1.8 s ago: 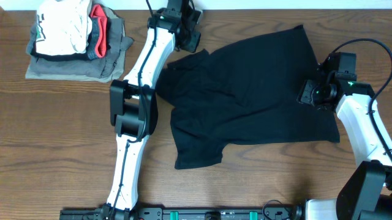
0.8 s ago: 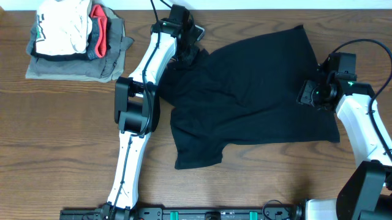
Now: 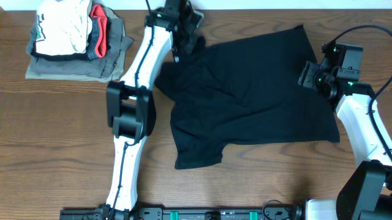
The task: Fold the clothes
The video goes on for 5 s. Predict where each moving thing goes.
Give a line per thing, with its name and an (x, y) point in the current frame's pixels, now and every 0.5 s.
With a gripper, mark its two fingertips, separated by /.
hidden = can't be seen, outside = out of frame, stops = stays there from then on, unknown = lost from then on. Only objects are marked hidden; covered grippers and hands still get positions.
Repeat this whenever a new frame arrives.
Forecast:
robot's left gripper: (190, 43)/(190, 43) (188, 33)/(188, 33) (194, 41)/(195, 41) (200, 52)/(200, 52) (197, 55)/(197, 56) (198, 53)/(199, 54) (200, 53)/(200, 53) (199, 49)/(200, 49) (190, 47)/(190, 47) (177, 38)/(178, 38) (172, 47)/(173, 47)
robot's right gripper: (302, 69)/(320, 74) (302, 46)/(321, 48) (294, 40)/(311, 42) (299, 25)/(313, 25) (297, 17)/(310, 18) (293, 25)/(305, 26) (296, 26)/(298, 27) (305, 25)/(305, 25) (320, 24)/(320, 24) (324, 41)/(324, 41) (334, 49)/(334, 49)

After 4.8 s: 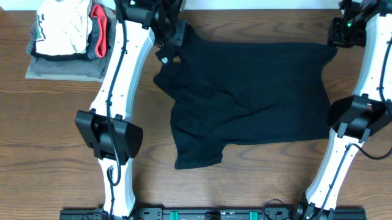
black T-shirt: (244, 97) (244, 101) (240, 109) (240, 110) (239, 111) (239, 111) (239, 111) (239, 111) (239, 111) (239, 111) (231, 112)
robot's left gripper: (174, 38)/(174, 38) (171, 53)/(172, 53) (172, 77)/(173, 77) (172, 90)/(181, 92) (158, 85)/(185, 92) (146, 61)/(175, 66) (133, 57)/(161, 60) (145, 80)/(163, 80) (153, 82)/(165, 82) (166, 87)/(166, 87) (143, 96)/(143, 96)
robot's right gripper: (331, 43)/(331, 43) (335, 57)/(335, 57) (325, 74)/(325, 74) (321, 81)/(321, 81) (319, 73)/(326, 74) (324, 49)/(332, 51) (343, 29)/(362, 32) (315, 53)/(332, 56) (314, 52)/(333, 55) (313, 52)/(332, 55) (309, 54)/(329, 57)

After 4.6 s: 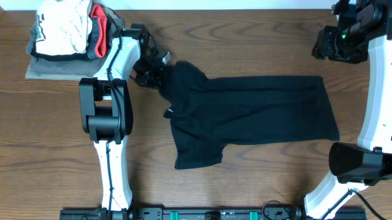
black T-shirt: (239, 111) (229, 112) stops
robot's left gripper: (163, 90)/(163, 90) (137, 97)/(143, 96) (119, 89)/(146, 84) (107, 66)/(136, 58) (165, 68)/(187, 78) (167, 85)/(184, 95) (170, 91)/(184, 98) (174, 98)/(181, 102) (178, 94)/(179, 94) (188, 85)/(188, 85) (186, 86)/(200, 92)
robot's right gripper: (313, 52)/(332, 55) (307, 57)/(327, 60) (305, 54)/(324, 57) (225, 55)/(241, 50) (266, 54)/(283, 56) (275, 63)/(291, 64) (275, 63)/(291, 64) (275, 65)/(291, 66) (274, 64)/(291, 65) (274, 64)/(291, 65) (275, 69)/(291, 69)

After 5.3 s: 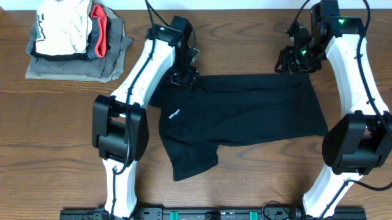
robot's left gripper: (171, 81)/(189, 87) (143, 79)/(169, 80) (149, 121)/(175, 121) (162, 153)/(185, 151) (166, 172)/(180, 170) (182, 177)/(183, 177) (178, 167)/(178, 167) (175, 150)/(176, 150) (176, 147)/(177, 146) (175, 146)/(175, 146) (171, 142)/(172, 142)
robot's right gripper: (276, 69)/(290, 69) (319, 82)/(338, 86) (318, 105)/(341, 114) (309, 103)/(331, 111) (308, 101)/(330, 109) (308, 100)/(330, 107) (311, 102)/(331, 110) (307, 118)/(325, 127) (303, 127)/(320, 135) (311, 126)/(319, 131) (315, 144)/(315, 144)

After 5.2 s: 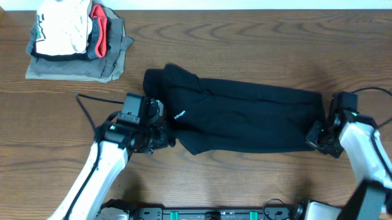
black T-shirt: (233, 112) (227, 104) (227, 101) (227, 100) (227, 100) (227, 100) (227, 100) (232, 100) (239, 100) (239, 101) (236, 102)
robot's left gripper: (169, 137)/(170, 137) (168, 108)/(168, 108) (174, 88)/(174, 88) (164, 80)/(175, 78) (156, 86)/(181, 81) (119, 91)/(146, 82) (112, 98)/(139, 88) (112, 99)/(140, 90) (119, 99)/(145, 90) (122, 97)/(148, 88) (122, 96)/(149, 87)
robot's right gripper: (316, 144)/(318, 144) (321, 126)/(322, 127) (320, 111)/(321, 112) (308, 100)/(321, 109) (301, 97)/(322, 109) (307, 101)/(328, 111) (309, 104)/(327, 112) (316, 113)/(316, 113) (341, 96)/(341, 97) (324, 90)/(324, 90) (272, 84)/(274, 84)

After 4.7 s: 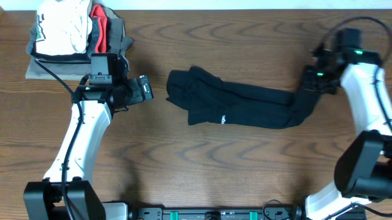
black T-shirt: (239, 101) (234, 102) (231, 102) stops
robot's left gripper: (122, 97)/(149, 87) (122, 96)/(149, 87) (122, 94)/(149, 85) (122, 93)/(148, 84) (122, 93)/(148, 84) (122, 93)/(148, 84) (122, 93)/(148, 84) (122, 92)/(148, 82) (122, 92)/(148, 82) (122, 91)/(148, 82) (140, 83)/(164, 81)
robot's right gripper: (297, 86)/(298, 86) (264, 82)/(266, 82) (236, 86)/(244, 85) (245, 83)/(256, 82) (251, 88)/(251, 88) (245, 92)/(245, 92) (225, 106)/(238, 103) (232, 100)/(232, 100) (235, 114)/(235, 114) (228, 88)/(232, 87) (239, 85)/(243, 85)

